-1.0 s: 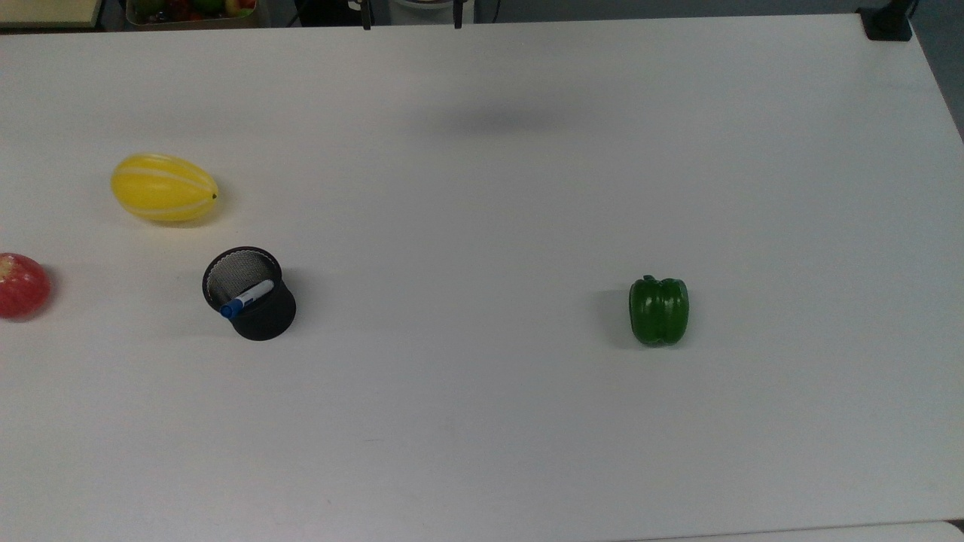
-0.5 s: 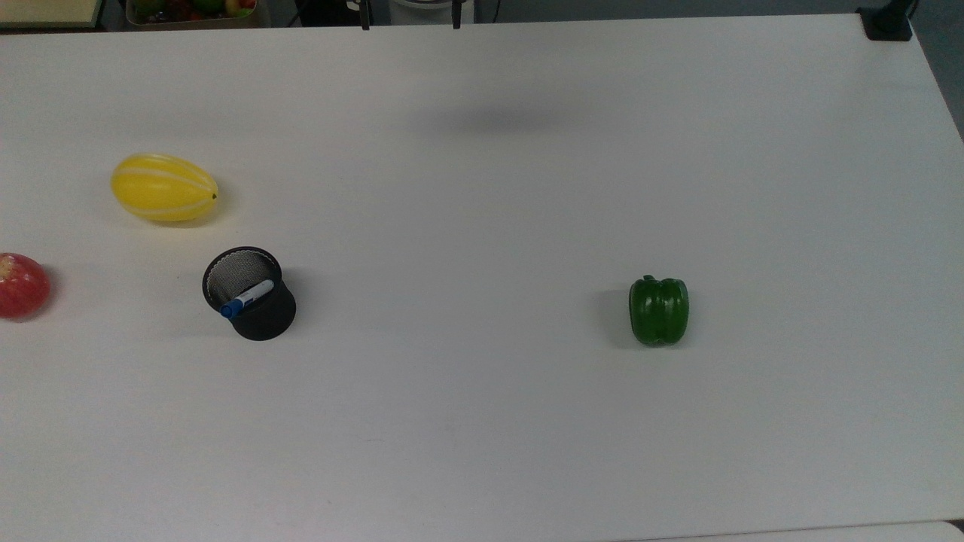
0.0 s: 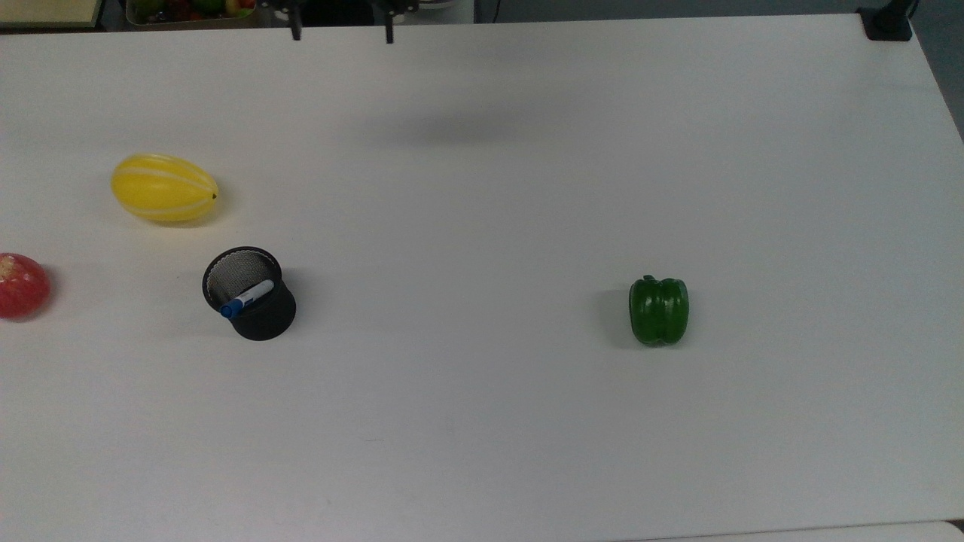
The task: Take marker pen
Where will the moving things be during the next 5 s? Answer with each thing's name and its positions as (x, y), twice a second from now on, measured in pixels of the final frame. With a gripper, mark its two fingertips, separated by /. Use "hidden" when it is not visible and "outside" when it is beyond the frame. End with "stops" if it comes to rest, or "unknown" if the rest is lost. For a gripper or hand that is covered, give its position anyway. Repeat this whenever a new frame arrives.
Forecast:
white marker pen with blue cap: (247, 298) (247, 298) (247, 298) (247, 298) (247, 298) (242, 297) (222, 287) (203, 243) (326, 169) (432, 96) (462, 125)
gripper: (300, 37)/(384, 40) (207, 117)/(294, 129) (182, 231)/(265, 246) (196, 296)/(269, 311) (203, 307)/(240, 315) (215, 312)/(230, 316) (197, 302)/(211, 305) (160, 250)/(177, 255) (321, 197)/(337, 199) (436, 108)/(450, 108) (454, 144)/(467, 143)

